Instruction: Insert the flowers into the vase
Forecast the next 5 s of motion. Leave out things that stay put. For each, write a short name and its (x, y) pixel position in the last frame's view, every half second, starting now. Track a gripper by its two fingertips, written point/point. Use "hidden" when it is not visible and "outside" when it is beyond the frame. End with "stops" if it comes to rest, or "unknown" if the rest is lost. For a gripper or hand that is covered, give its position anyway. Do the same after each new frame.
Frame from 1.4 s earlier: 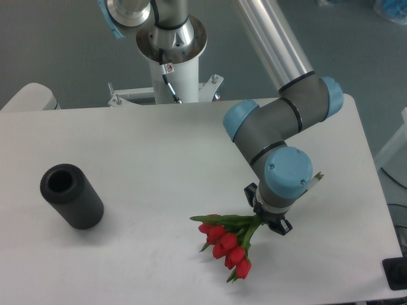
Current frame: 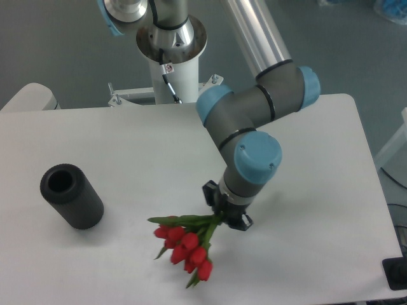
red tulip bouquet: (193, 240) (135, 240) (85, 225) (47, 172) (32, 140) (20, 133) (15, 139) (21, 141) (27, 144) (32, 157) (37, 168)
gripper: (217, 218)/(217, 218) (162, 223)/(162, 223) (111, 217)/(111, 217) (59, 185)/(59, 185) (34, 155)/(34, 155) (16, 155)/(16, 155) (15, 164)/(15, 164) (23, 166)/(23, 166) (31, 167)/(31, 165) (42, 181)/(41, 176) (46, 188)/(43, 171)

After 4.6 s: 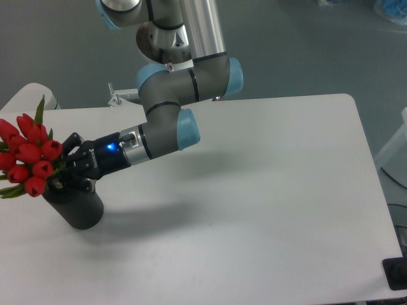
red tulip bouquet: (33, 159) (37, 169) (36, 170) (35, 170) (32, 167) stops
gripper: (42, 181)/(41, 176) (47, 190)/(43, 169) (56, 197)/(48, 159) (68, 198)/(58, 161) (95, 201)/(81, 164) (116, 203)/(100, 167) (144, 209)/(123, 174) (210, 221)/(183, 191) (265, 226)/(237, 200) (278, 227)/(253, 200) (272, 230)/(251, 200)

